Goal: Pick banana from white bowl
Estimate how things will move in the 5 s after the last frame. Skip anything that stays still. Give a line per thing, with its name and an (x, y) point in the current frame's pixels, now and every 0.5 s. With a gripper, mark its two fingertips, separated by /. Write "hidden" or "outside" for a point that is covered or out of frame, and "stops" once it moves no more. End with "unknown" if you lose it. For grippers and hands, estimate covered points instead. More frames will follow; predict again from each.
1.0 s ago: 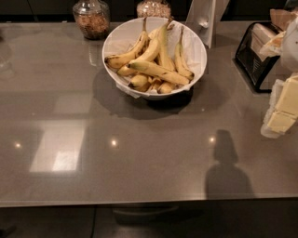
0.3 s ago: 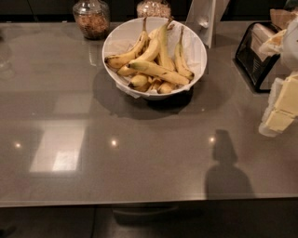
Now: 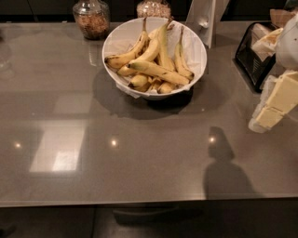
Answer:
robot gripper: (256, 129)/(252, 48) (222, 113)/(227, 40) (188, 94)/(198, 33) (184, 93)/(197, 32) (177, 89)/(189, 36) (168, 85)/(179, 42) (159, 81)/(168, 49) (154, 81)/(161, 54) (151, 78)/(155, 61) (151, 77)/(155, 61) (152, 75)/(156, 59)

